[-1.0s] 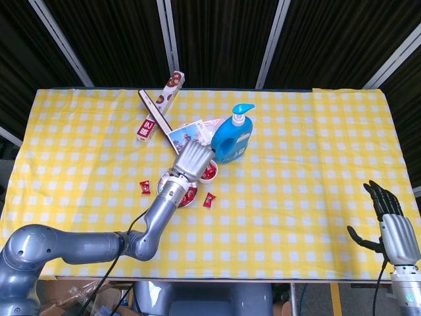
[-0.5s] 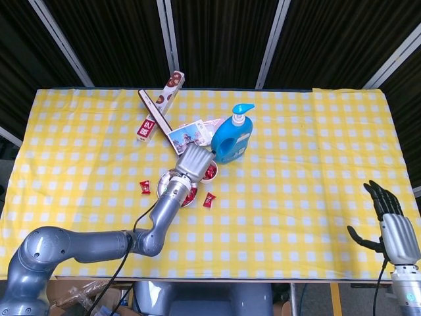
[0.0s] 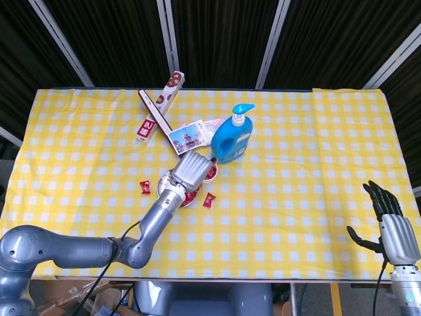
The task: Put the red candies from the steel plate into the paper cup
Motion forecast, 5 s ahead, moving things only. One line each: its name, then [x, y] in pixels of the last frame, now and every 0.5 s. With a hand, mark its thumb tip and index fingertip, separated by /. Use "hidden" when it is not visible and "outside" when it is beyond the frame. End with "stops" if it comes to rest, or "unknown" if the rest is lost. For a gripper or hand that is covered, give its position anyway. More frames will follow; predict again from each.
red wrapped candy: [209, 200] [209, 200] [209, 200] [209, 201] [209, 204] [212, 191] hidden [201, 170] stops
left robot hand: [200, 182]/[215, 160] [195, 203]/[209, 188] [203, 206]/[214, 190] [207, 207]/[216, 194] [208, 206]/[215, 196] [207, 191]/[216, 179] [196, 173]/[207, 161] [190, 175]/[204, 153] [163, 180]/[177, 151] [134, 189]/[143, 163] [133, 194]/[143, 169]

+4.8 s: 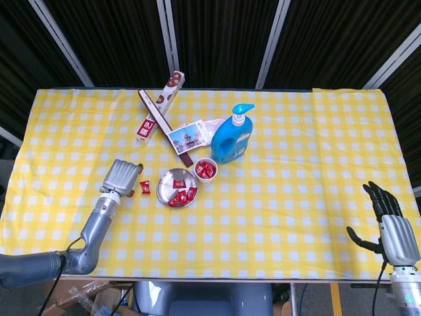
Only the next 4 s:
red wrapped candy: [145, 187] [145, 187] [145, 189] [145, 188] [154, 173] [191, 167] [201, 172] stops
left robot hand: [132, 194]/[141, 167] [136, 196]/[145, 172] [141, 194]/[150, 178] [143, 191]/[150, 179] [150, 180]/[159, 163] [186, 175]/[194, 159] [191, 180]/[202, 153] [169, 179]/[177, 152] [124, 199]/[126, 160]
right robot hand: [348, 228]/[364, 185] [339, 232]/[354, 190] [348, 232]/[363, 190] stops

